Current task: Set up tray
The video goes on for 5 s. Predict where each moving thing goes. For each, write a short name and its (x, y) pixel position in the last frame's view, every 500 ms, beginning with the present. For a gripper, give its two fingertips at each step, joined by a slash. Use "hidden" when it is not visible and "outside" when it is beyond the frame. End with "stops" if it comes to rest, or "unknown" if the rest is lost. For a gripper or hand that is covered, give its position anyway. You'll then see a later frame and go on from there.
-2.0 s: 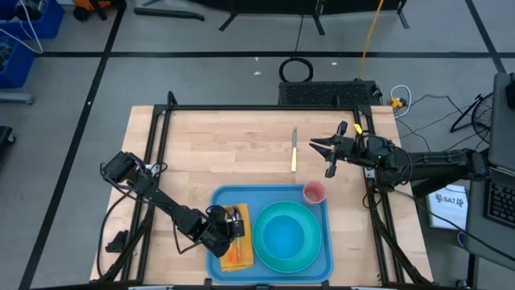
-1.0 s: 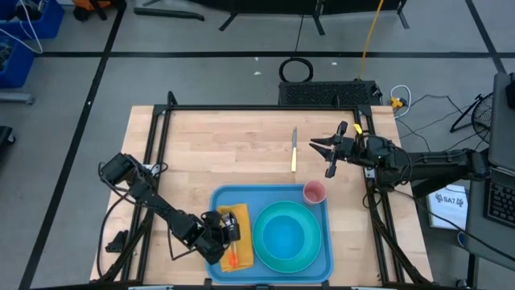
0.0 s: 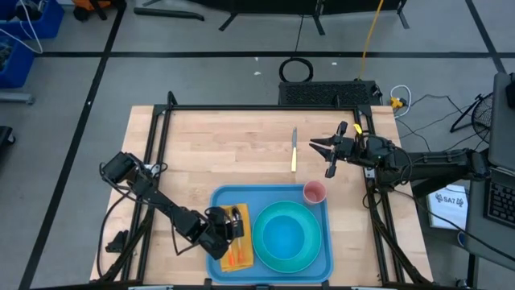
robot's left gripper: (240, 232)/(240, 232) (237, 234)/(241, 233) (243, 223)/(247, 223) (247, 213)/(251, 214) (248, 216)/(252, 217) (245, 221)/(249, 222) (244, 227)/(248, 228) (241, 227)/(245, 228) (254, 187)/(258, 189) (267, 150)/(270, 152) (269, 146)/(271, 149)
robot's right gripper: (310, 143)/(310, 140) (310, 143)/(310, 140) (310, 143)/(310, 141) (310, 143)/(311, 140) (310, 143)/(311, 140) (310, 143)/(311, 140) (310, 143)/(311, 140) (310, 143)/(311, 140) (311, 139)/(312, 136) (308, 133)/(310, 130) (299, 133)/(300, 130)

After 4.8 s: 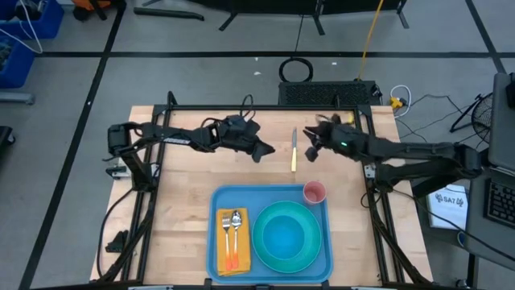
knife with pale yellow handle: (294, 150) (294, 150) (294, 150) (294, 150) (285, 150) (276, 150) (264, 159) (246, 182) (239, 199) (238, 190) (234, 169)
robot's left gripper: (273, 149)/(275, 151) (234, 132)/(237, 135) (224, 130)/(228, 133) (214, 128)/(218, 131) (210, 127)/(214, 129) (211, 127)/(215, 130) (210, 127)/(214, 130) (211, 128)/(215, 130) (211, 128)/(215, 131) (212, 133)/(216, 136) (219, 148)/(220, 152)
robot's right gripper: (304, 130)/(305, 128) (301, 135)/(302, 133) (295, 151)/(297, 149) (294, 153)/(301, 148) (289, 157)/(295, 154) (289, 154)/(290, 153) (265, 161)/(266, 160) (255, 184)/(255, 182) (247, 206)/(247, 205) (245, 190)/(245, 188) (237, 176)/(238, 174)

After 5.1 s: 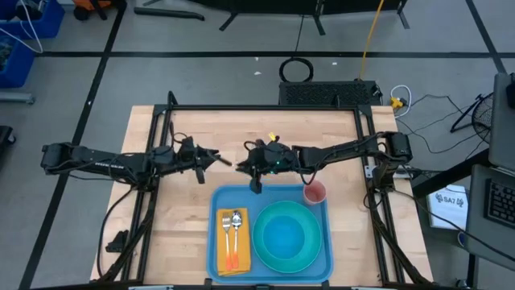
knife with pale yellow handle: (233, 165) (244, 141) (243, 137) (242, 133) (243, 123) (244, 114) stops
robot's left gripper: (219, 151)/(221, 155) (224, 152)/(226, 156) (234, 141)/(237, 145) (232, 131)/(235, 134) (228, 125)/(234, 130) (224, 126)/(230, 130) (246, 127)/(250, 130) (239, 118)/(244, 121) (241, 123)/(246, 127) stops
robot's right gripper: (237, 169)/(237, 168) (250, 145)/(251, 143) (250, 141)/(251, 140) (247, 141)/(248, 139) (246, 141)/(246, 141) (252, 144)/(252, 144) (258, 142)/(258, 142) (260, 143)/(260, 143) (259, 142)/(259, 142) (259, 142)/(259, 142) (256, 146)/(256, 146)

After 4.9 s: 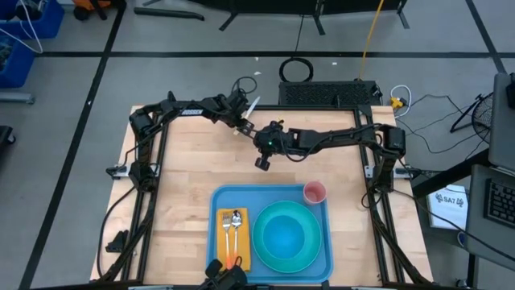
knife with pale yellow handle: (247, 116) (250, 116) (252, 119) (249, 139) (242, 175) (249, 212) (246, 229) (246, 236) (243, 237) stops
robot's left gripper: (240, 123)/(245, 126) (237, 127)/(241, 130) (240, 131)/(242, 133) (235, 152)/(237, 154) (236, 191)/(238, 192) (247, 235)/(249, 235) (246, 253)/(248, 253) (246, 259)/(248, 259) (241, 258)/(244, 258) (239, 260)/(245, 259) (236, 247)/(245, 251)
robot's right gripper: (256, 145)/(256, 145) (255, 148)/(255, 148) (254, 155)/(254, 155) (281, 150)/(281, 150) (292, 148)/(292, 148) (292, 147)/(292, 147) (297, 145)/(297, 145) (298, 149)/(298, 149) stops

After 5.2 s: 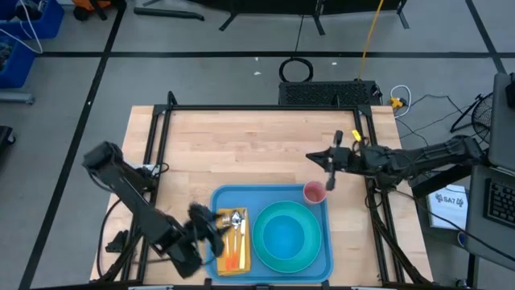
robot's left gripper: (228, 218)/(236, 228) (197, 165)/(205, 174) (203, 167)/(205, 177) (207, 162)/(207, 173) (207, 162)/(206, 172) (206, 158)/(206, 168) stops
robot's right gripper: (305, 155)/(305, 155) (335, 150)/(335, 150) (339, 165)/(339, 165) (338, 179)/(338, 179) (330, 179)/(330, 179) (326, 186)/(326, 186) stops

